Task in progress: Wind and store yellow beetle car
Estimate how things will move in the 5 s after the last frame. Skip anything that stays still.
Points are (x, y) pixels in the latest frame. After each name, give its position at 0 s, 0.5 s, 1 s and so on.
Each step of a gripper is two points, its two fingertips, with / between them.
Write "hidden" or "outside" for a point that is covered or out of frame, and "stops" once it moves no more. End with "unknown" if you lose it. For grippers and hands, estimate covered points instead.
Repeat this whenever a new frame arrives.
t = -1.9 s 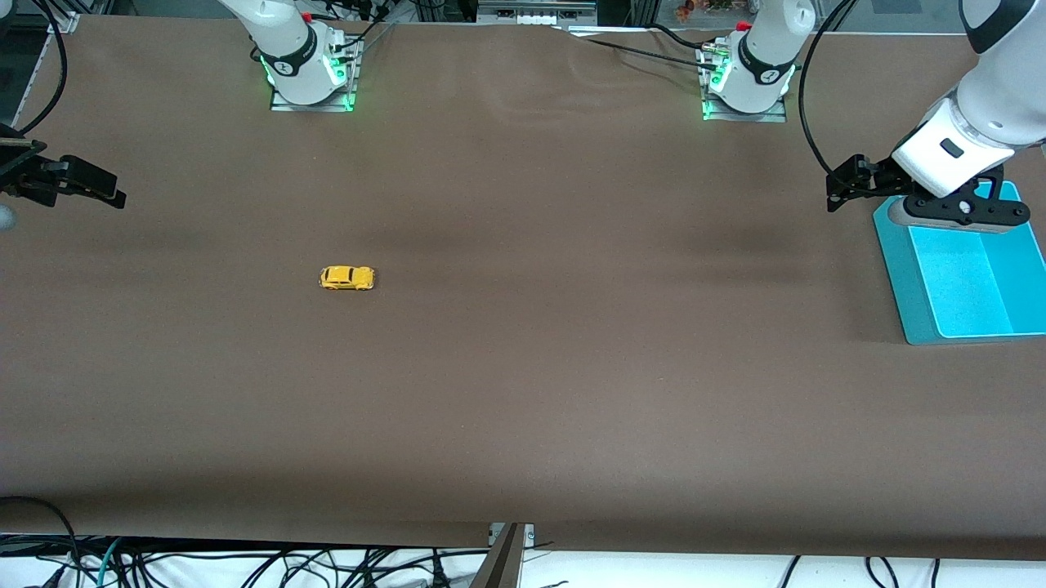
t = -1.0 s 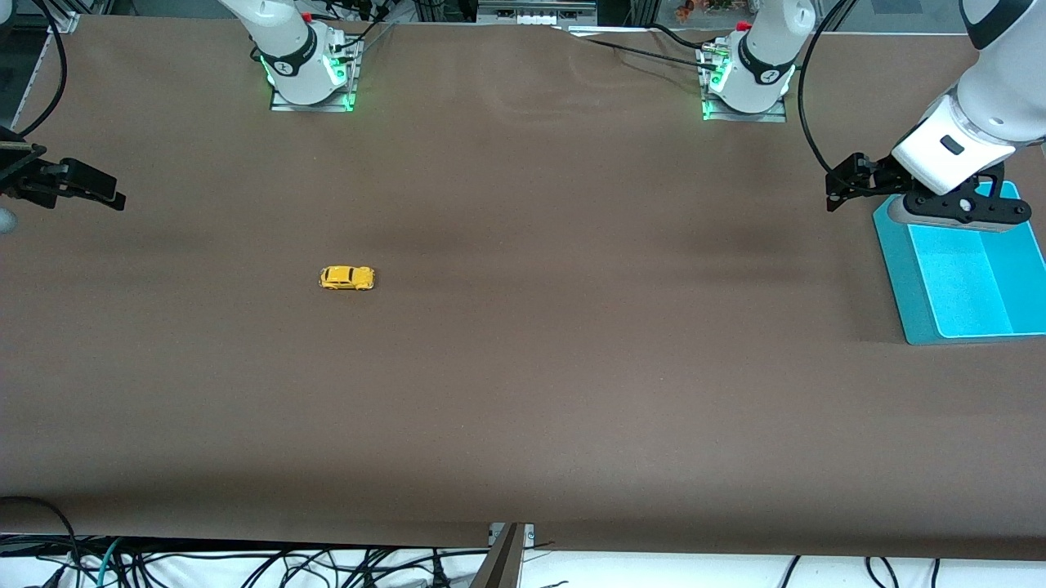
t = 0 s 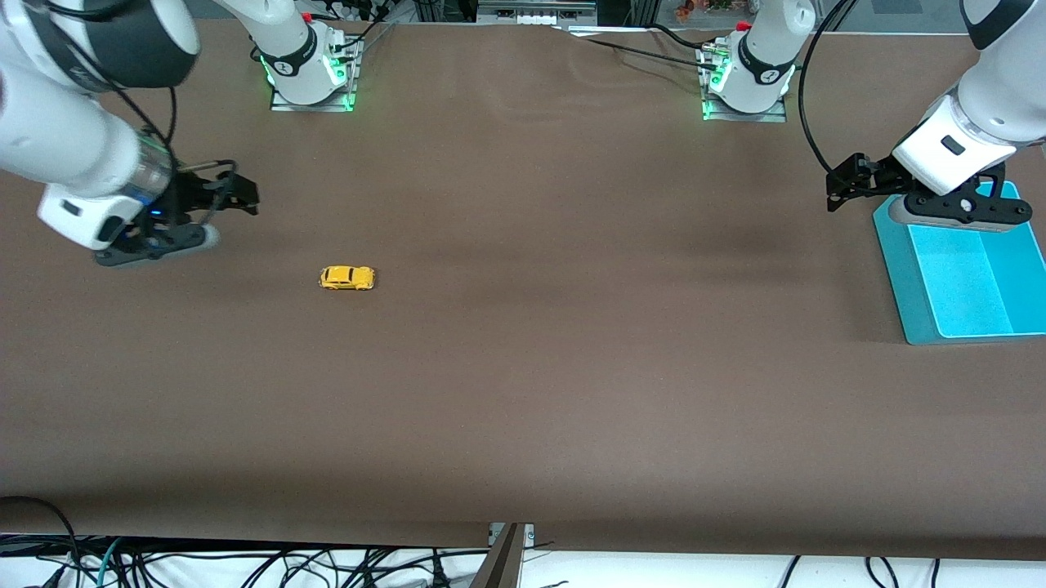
yellow beetle toy car: (346, 278) (346, 278) (346, 278) (346, 278) (346, 278) (346, 278) (348, 279) (341, 283) (310, 288) (278, 291) (265, 291)
robot's right gripper: (195, 222)/(254, 208) (251, 233)/(298, 204) (287, 267)/(316, 228) (312, 282)/(329, 241) (322, 291)/(331, 251) (333, 299)/(338, 264) (336, 296)/(338, 270) (342, 291)/(343, 273) (312, 297)/(312, 279) (242, 303)/(244, 285) (243, 304)/(246, 285)

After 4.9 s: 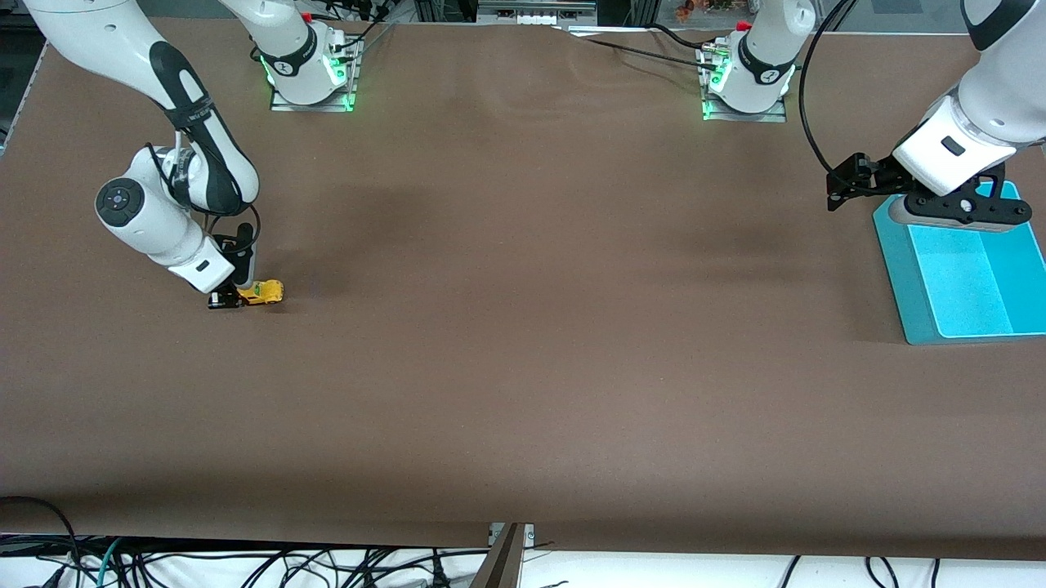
yellow beetle toy car: (255, 292) (292, 289) (456, 274) (639, 257) (786, 242) (843, 235) (852, 234) stops
robot's left gripper: (833, 205)/(896, 211) (833, 205)/(896, 211) (833, 205)/(896, 211) (833, 205)/(896, 211) (833, 205)/(896, 211) (832, 204)/(895, 210) (827, 183)/(884, 206) (840, 174)/(883, 213) (853, 189)/(881, 233) (855, 203)/(874, 243) (840, 218)/(855, 254)
robot's right gripper: (243, 303)/(246, 285) (235, 315)/(239, 278) (214, 325)/(220, 281) (187, 319)/(210, 274) (165, 308)/(204, 272) (153, 280)/(204, 260) (116, 259)/(174, 241) (72, 250)/(137, 234) (16, 239)/(95, 224) (46, 230)/(118, 223) (60, 219)/(128, 217)

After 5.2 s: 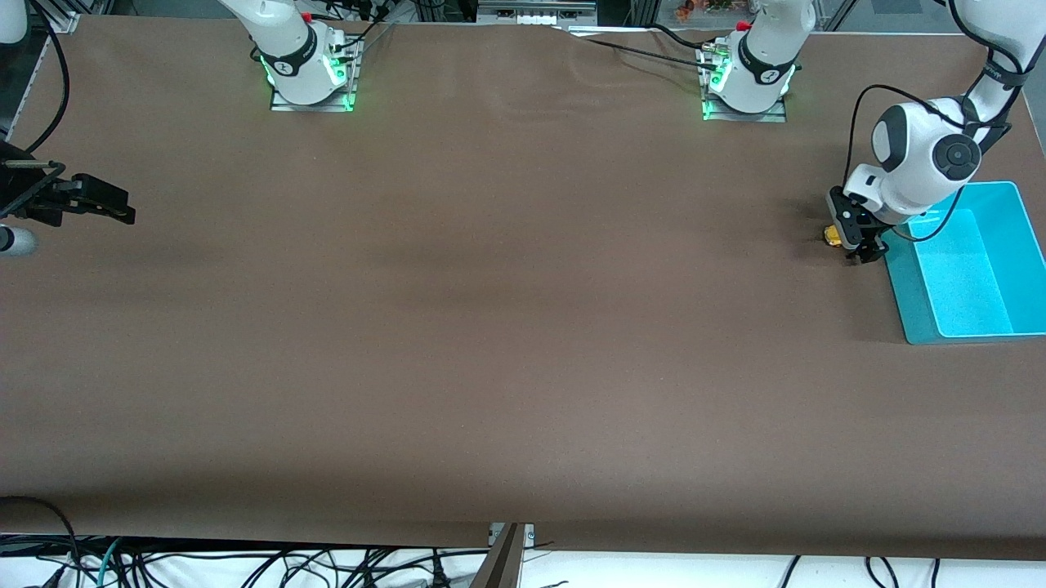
yellow beetle toy car: (852, 234) (855, 235) (858, 236) (866, 223) (962, 220) (974, 243) (950, 243) (940, 248) stops
robot's left gripper: (840, 219)/(854, 255) (845, 230)/(853, 249) (852, 229)/(858, 248) (861, 213)/(866, 235) (957, 208)/(965, 233) (968, 234)/(974, 257) (937, 234)/(942, 255) (941, 227)/(949, 264) (991, 221)/(1001, 266) (1022, 220)/(1042, 275) (923, 229)/(962, 280)

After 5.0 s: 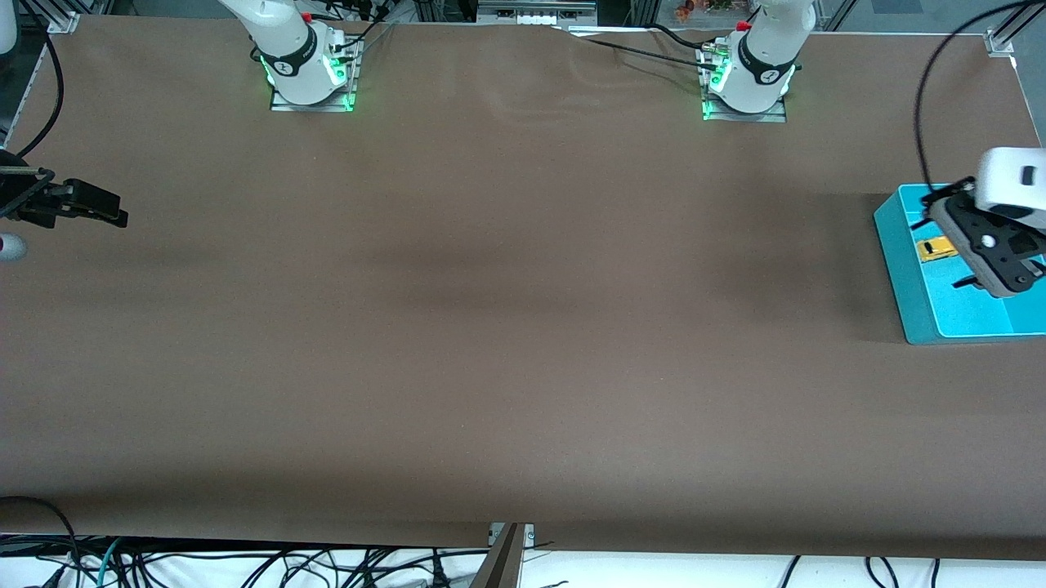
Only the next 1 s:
robot's left gripper: (921, 228)/(961, 280) (860, 203)/(927, 226) (855, 210)/(918, 217)

